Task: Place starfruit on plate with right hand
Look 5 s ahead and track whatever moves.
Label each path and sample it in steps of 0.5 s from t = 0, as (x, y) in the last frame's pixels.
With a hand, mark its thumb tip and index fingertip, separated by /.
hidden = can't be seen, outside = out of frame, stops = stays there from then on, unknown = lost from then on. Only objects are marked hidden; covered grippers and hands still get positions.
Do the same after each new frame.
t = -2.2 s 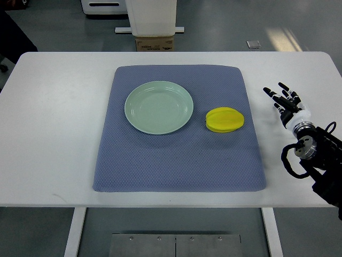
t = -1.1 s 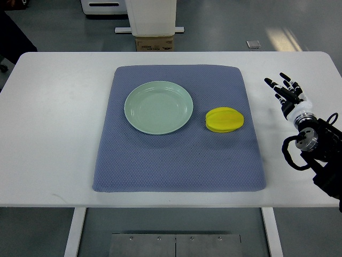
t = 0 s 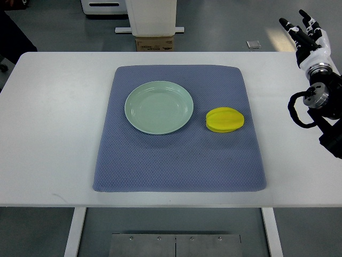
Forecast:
right robot hand: (279, 19)/(300, 10) (288, 23)/(309, 15) (275, 34)/(293, 19) (261, 45)/(277, 23) (248, 61)/(260, 32) (239, 93)/(244, 59) (235, 122)/(233, 88) (230, 130)/(225, 97) (225, 137)/(219, 105) (222, 137)/(216, 105) (221, 137)/(214, 106)

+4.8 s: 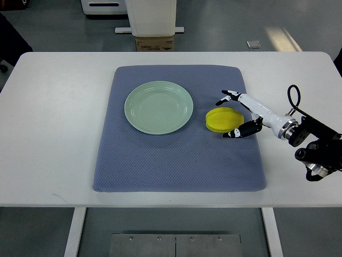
yellow starfruit: (225, 120) (225, 120) (225, 121) (224, 122) (223, 116) (231, 93) (240, 71) (218, 70) (184, 76) (169, 88) (167, 100)
right robot hand: (223, 135)/(216, 104) (220, 138)/(212, 108) (220, 138)/(212, 110) (217, 132)/(212, 110) (216, 126)/(211, 103) (224, 103)/(219, 79) (232, 80)/(228, 55) (210, 81)/(206, 55) (177, 86)/(172, 62) (162, 97)/(158, 74) (160, 108)/(156, 86)

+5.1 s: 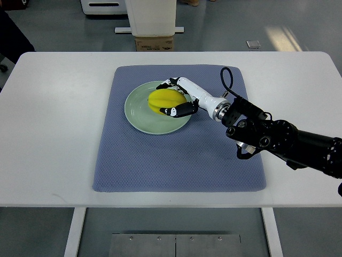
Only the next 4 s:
yellow starfruit: (167, 102) (169, 102) (170, 105) (169, 108) (169, 111) stops
right robot hand: (160, 110)/(157, 88) (162, 110)/(159, 88) (160, 99)/(160, 73) (159, 85)/(161, 55) (160, 74)/(164, 40) (179, 69)/(185, 37) (211, 48)/(226, 27) (241, 47)/(256, 33) (253, 64)/(267, 55)

